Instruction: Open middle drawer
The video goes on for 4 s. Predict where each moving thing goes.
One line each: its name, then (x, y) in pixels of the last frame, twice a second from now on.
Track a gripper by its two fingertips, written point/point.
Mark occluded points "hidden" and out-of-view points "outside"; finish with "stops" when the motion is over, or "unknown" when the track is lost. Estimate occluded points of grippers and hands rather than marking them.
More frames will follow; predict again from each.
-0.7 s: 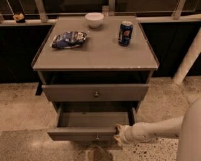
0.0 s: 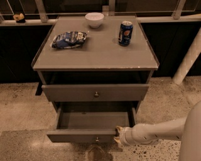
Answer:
robot gripper: (116, 127)/(114, 138) (116, 128)/(114, 139) (116, 129)/(114, 140) (116, 130)/(114, 141) (116, 130)/(115, 141) (117, 130)/(115, 141) (117, 130)/(115, 141) (117, 129)/(115, 145) (120, 125)/(116, 159)

